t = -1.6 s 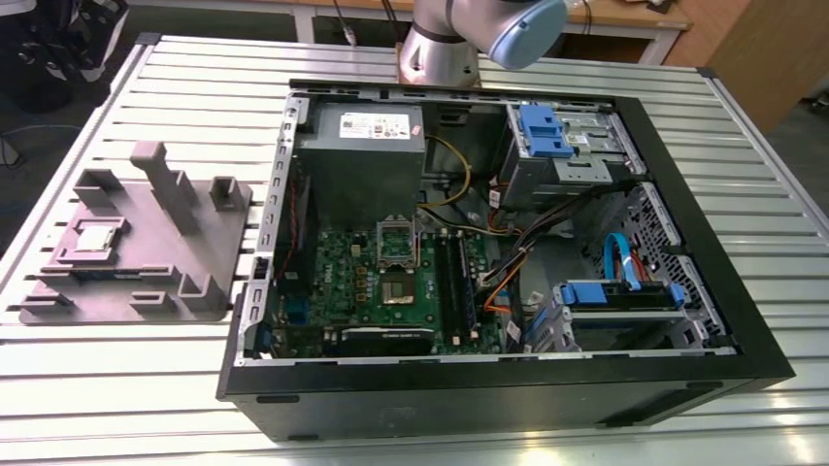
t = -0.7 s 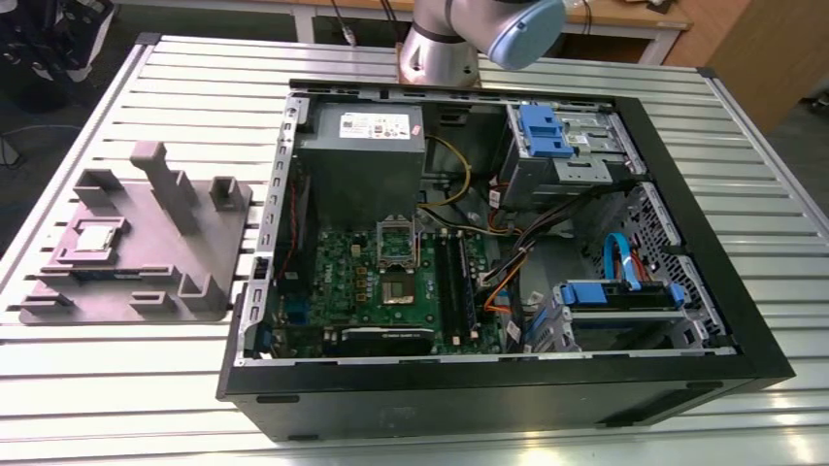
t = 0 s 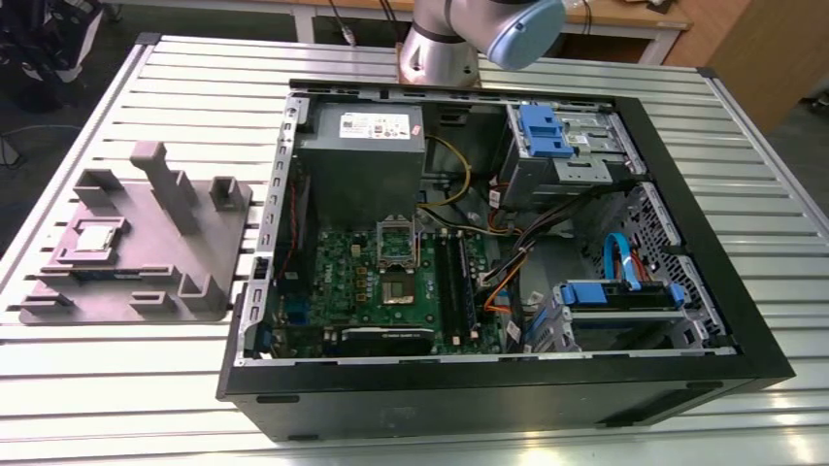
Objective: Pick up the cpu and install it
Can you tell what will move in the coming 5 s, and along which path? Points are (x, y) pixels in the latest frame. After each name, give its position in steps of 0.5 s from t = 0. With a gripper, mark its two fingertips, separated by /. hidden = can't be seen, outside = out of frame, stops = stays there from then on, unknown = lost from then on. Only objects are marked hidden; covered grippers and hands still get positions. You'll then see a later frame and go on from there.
gripper: (78, 113)/(78, 113) (72, 113)/(72, 113) (68, 114)/(67, 114) (65, 114)/(65, 114) (65, 114)/(65, 114) (65, 114)/(64, 114) (61, 117)/(61, 117) (57, 123)/(57, 123) (54, 129)/(53, 129) (51, 136)/(50, 136) (48, 142)/(48, 142)

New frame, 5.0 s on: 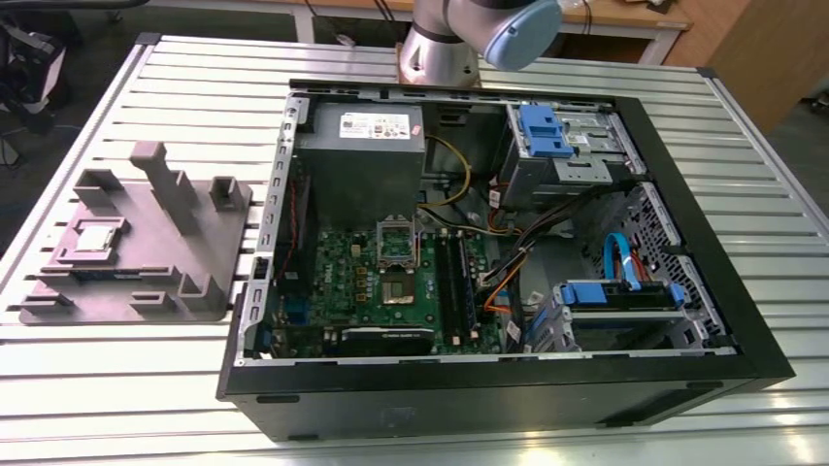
gripper: (48, 142)/(48, 142) (46, 149)/(46, 149) (47, 157)/(46, 157) (49, 164)/(48, 164) (51, 172)/(51, 172) (54, 180)/(53, 180) (56, 187)/(56, 187) (59, 194)/(59, 194) (62, 200)/(62, 200) stops

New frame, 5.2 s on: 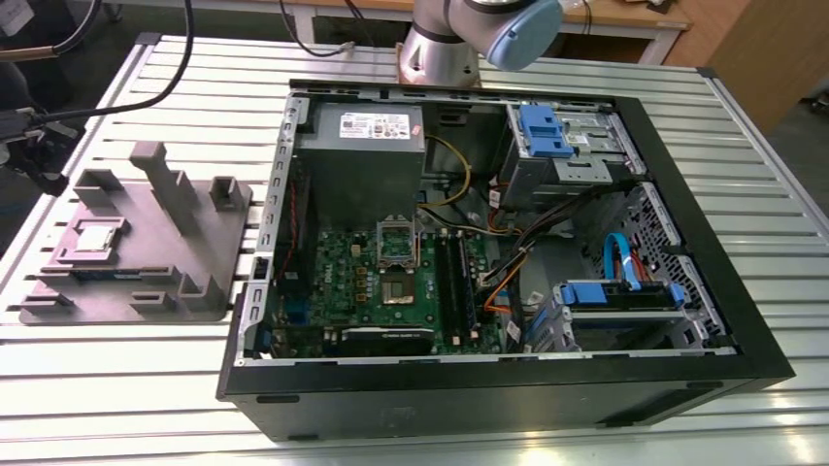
gripper: (63, 203)/(63, 203) (65, 204)/(65, 204) (68, 208)/(68, 208) (72, 214)/(72, 214) (77, 220)/(77, 220) (81, 226)/(80, 226) (84, 232)/(84, 232) (86, 234)/(86, 234) stops

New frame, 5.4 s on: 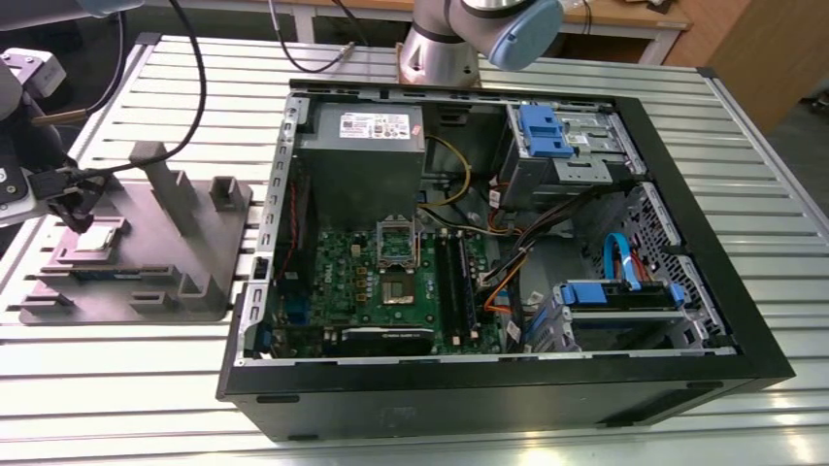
gripper: (90, 239)/(89, 239) (98, 239)/(81, 238) (106, 239)/(72, 237) (112, 239)/(63, 235) (114, 240)/(66, 237) (117, 244)/(69, 242) (120, 247)/(72, 247) (122, 249)/(74, 249) stops

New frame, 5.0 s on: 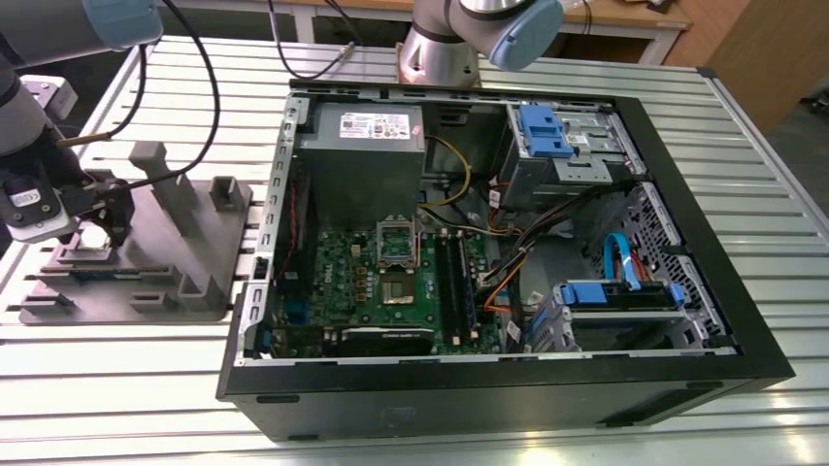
gripper: (125, 251)/(78, 251) (125, 251)/(78, 251) (123, 251)/(82, 251) (122, 252)/(82, 251) (122, 252)/(82, 252) (121, 252)/(84, 252) (119, 252)/(87, 252) (119, 252)/(87, 252) (117, 250)/(84, 250) (113, 246)/(80, 246) (110, 242)/(76, 242)

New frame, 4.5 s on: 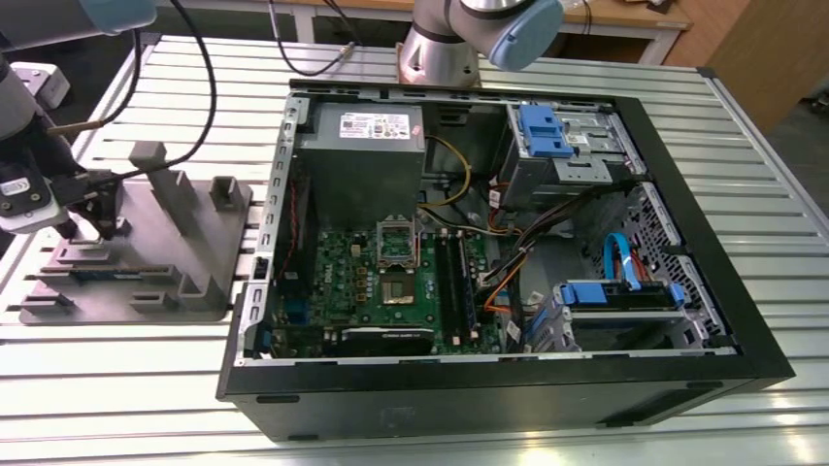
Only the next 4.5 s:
square silver CPU chip: (89, 232) (84, 226) (79, 221) (73, 216) (67, 209) (61, 202) (58, 199) (56, 196) (53, 193) (50, 190)
gripper: (113, 246)/(80, 246) (110, 242)/(76, 242) (105, 236)/(70, 236) (98, 229)/(63, 229) (92, 222)/(56, 222) (86, 216)/(49, 216) (83, 212)/(45, 212) (80, 209)/(42, 208) (78, 207)/(40, 206) (76, 204)/(37, 204)

